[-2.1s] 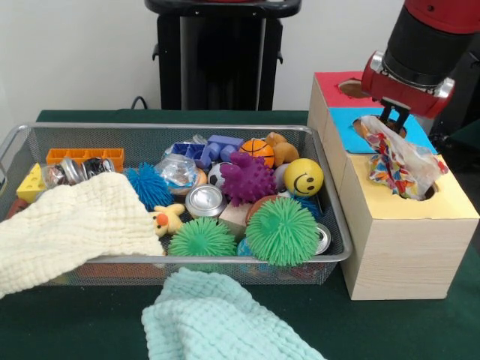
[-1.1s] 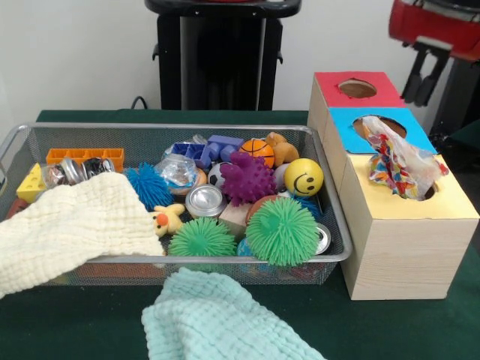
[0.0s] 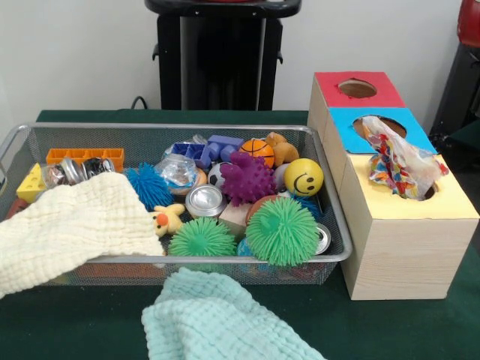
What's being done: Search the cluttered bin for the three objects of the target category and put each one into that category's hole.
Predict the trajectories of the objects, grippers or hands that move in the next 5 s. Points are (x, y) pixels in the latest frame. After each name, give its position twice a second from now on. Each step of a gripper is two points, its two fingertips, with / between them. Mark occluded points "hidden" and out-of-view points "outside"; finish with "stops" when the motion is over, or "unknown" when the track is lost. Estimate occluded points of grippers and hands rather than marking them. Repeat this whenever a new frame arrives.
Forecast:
colorful crumpled plastic wrapper: (401, 161) (401, 161) (401, 161) (401, 161) (401, 161) (401, 161) (397, 164) (397, 167) (402, 174) (405, 181) (409, 181)
gripper: outside (464, 137)/(464, 137) (429, 142)/(429, 142) (426, 131)/(426, 131) (433, 135)/(433, 135) (420, 167)/(420, 167) (387, 181)/(387, 181) (389, 186)/(389, 186) (399, 201)/(399, 201) (410, 236)/(410, 236) (412, 234)/(412, 234)

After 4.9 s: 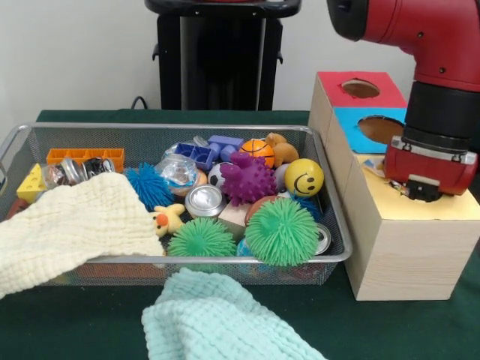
colorful crumpled plastic wrapper: (409, 182) (410, 181) (408, 179) (408, 173) (409, 166) (408, 163) (408, 163) (410, 164) (416, 170) (418, 172) (411, 181)
gripper: (411, 235)/(411, 235) (412, 232)/(412, 232) (406, 228)/(406, 228) (403, 210)/(403, 210) (402, 184)/(402, 184) (395, 167)/(395, 167) (386, 163)/(386, 163) (387, 170)/(387, 170) (407, 183)/(407, 183) (411, 187)/(411, 187) (384, 216)/(384, 216)

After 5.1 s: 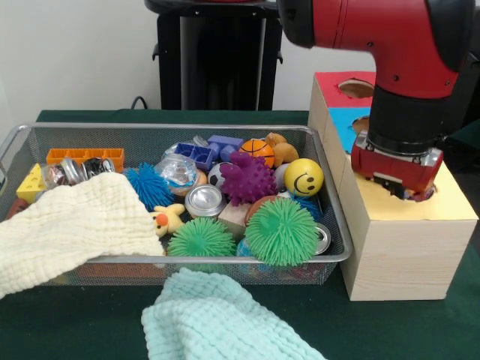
colorful crumpled plastic wrapper: (409, 184) (410, 186) (411, 185) (412, 180) (412, 171) (412, 168) stops
gripper: (383, 222)/(383, 222) (388, 235)/(388, 235) (391, 234)/(391, 234) (399, 218)/(399, 218) (407, 189)/(407, 189) (409, 186)/(409, 186) (407, 186)/(407, 186) (416, 142)/(416, 142) (443, 90)/(443, 90) (440, 96)/(440, 96) (430, 123)/(430, 123)

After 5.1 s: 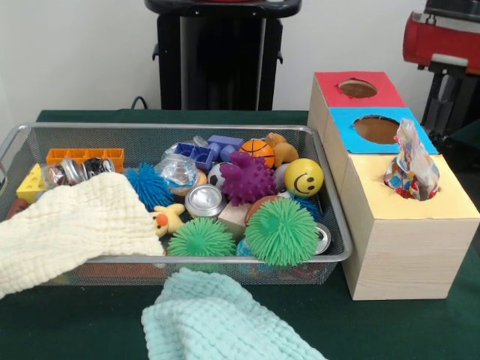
colorful crumpled plastic wrapper: (412, 164) (412, 164) (412, 165) (411, 167) (410, 172) (413, 182) (415, 192) (416, 193) (415, 192) (413, 188) (413, 162)
wooden three-hole sorting box: (392, 187) (392, 187) (392, 187) (392, 187) (392, 187) (393, 188) (395, 189) (396, 190) (395, 189) (393, 187) (391, 175)
gripper: (429, 127)/(429, 127) (423, 144)/(423, 144) (418, 157)/(418, 157) (404, 171)/(404, 171) (403, 185)/(403, 185) (407, 200)/(407, 200) (417, 227)/(417, 227) (414, 228)/(414, 228) (412, 227)/(412, 227) (393, 196)/(393, 196) (387, 155)/(387, 155)

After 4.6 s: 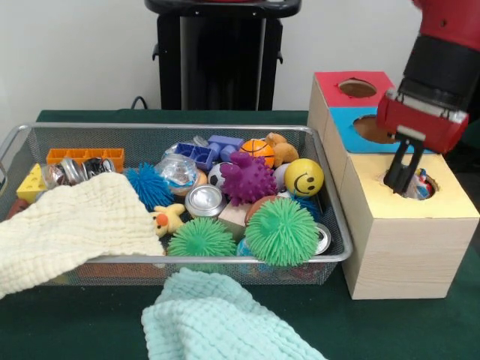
colorful crumpled plastic wrapper: (413, 187) (413, 156) (414, 151) (416, 158) (415, 175) (412, 188) (411, 194) (412, 194) (414, 190) stops
wooden three-hole sorting box: (392, 187) (391, 172) (391, 170) (392, 175) (392, 183) (391, 187) stops
gripper: (392, 184)/(392, 184) (387, 153)/(387, 153) (391, 147)/(391, 147) (391, 157)/(391, 157) (394, 169)/(394, 169) (390, 210)/(390, 210) (394, 216)/(394, 216) (410, 208)/(410, 208) (411, 186)/(411, 186) (413, 146)/(413, 146) (416, 118)/(416, 118)

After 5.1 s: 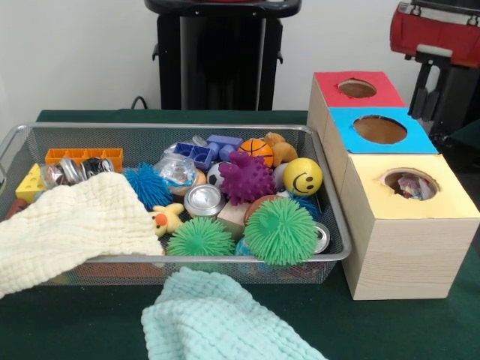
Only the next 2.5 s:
gripper: (416, 116)/(416, 116) (380, 125)/(380, 125) (298, 149)/(298, 149) (279, 178)/(279, 178) (292, 188)/(292, 188) (293, 186)/(293, 186)

